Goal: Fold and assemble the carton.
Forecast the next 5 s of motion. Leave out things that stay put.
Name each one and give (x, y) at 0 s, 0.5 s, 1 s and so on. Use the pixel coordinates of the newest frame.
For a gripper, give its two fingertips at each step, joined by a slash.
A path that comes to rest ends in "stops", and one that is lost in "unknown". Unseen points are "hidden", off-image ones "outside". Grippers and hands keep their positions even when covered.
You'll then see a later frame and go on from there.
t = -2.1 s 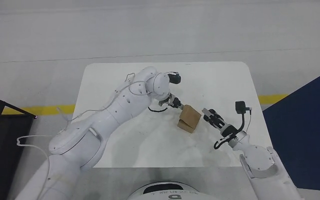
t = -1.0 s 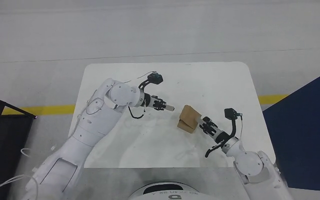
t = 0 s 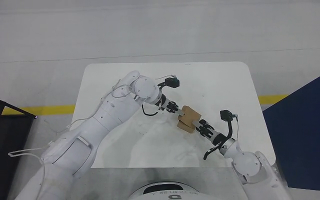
brown cardboard carton: (189, 119) (187, 118) (186, 118) (185, 118) (183, 117) (181, 113) (179, 110) (179, 108) (179, 109) (181, 110) (182, 108)
robot's left gripper: (165, 105)/(185, 115) (161, 103)/(180, 111) (162, 105)/(181, 113) (161, 105)/(180, 114) (161, 105)/(179, 113) (165, 108)/(177, 114) (172, 108)/(173, 108) (175, 105)/(175, 105) (172, 107)/(173, 107) (174, 109)/(174, 109) (176, 106)/(176, 106)
robot's right gripper: (192, 120)/(199, 123) (191, 118)/(198, 121) (189, 118)/(196, 120) (188, 119)/(195, 121) (188, 118)/(195, 120) (187, 118)/(194, 120) (188, 117)/(194, 119) (187, 117)/(194, 119) (178, 124)/(194, 120) (172, 118)/(192, 114) (177, 113)/(194, 113)

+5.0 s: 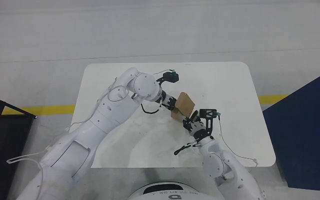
brown cardboard carton: (182, 108) (183, 108) (179, 111) (178, 112) (178, 112) (178, 112) (176, 113) stops
robot's left gripper: (176, 106)/(176, 106) (176, 106)/(176, 106) (160, 102)/(176, 108) (153, 105)/(169, 110) (155, 103)/(169, 107) (158, 101)/(171, 106) (160, 102)/(170, 106) (161, 102)/(170, 105) (162, 104)/(172, 108) (163, 104)/(173, 108) (161, 104)/(170, 107)
robot's right gripper: (177, 113)/(194, 113) (180, 112)/(196, 113) (174, 118)/(189, 117) (188, 107)/(194, 110) (182, 108)/(192, 112) (181, 109)/(190, 113) (178, 110)/(187, 114) stops

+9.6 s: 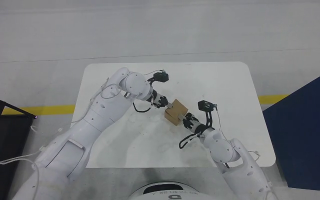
brown cardboard carton: (176, 112) (176, 112) (176, 112) (176, 112) (176, 112) (177, 112) (177, 112) (177, 112) (177, 112) (182, 114) (183, 107)
robot's left gripper: (161, 103)/(173, 107) (161, 104)/(172, 107) (161, 103)/(174, 107) (158, 103)/(172, 107) (163, 104)/(173, 107) (160, 99)/(173, 102) (152, 104)/(154, 106) (152, 104)/(155, 106) (160, 105)/(165, 106) (174, 110)/(180, 110) (162, 102)/(164, 100)
robot's right gripper: (178, 114)/(186, 116) (179, 114)/(187, 116) (180, 113)/(188, 115) (182, 112)/(191, 114) (183, 111)/(193, 113) (187, 103)/(187, 104) (181, 102)/(181, 102) (183, 104)/(183, 104) (185, 105)/(185, 105) (183, 128)/(183, 128) (185, 117)/(185, 117)

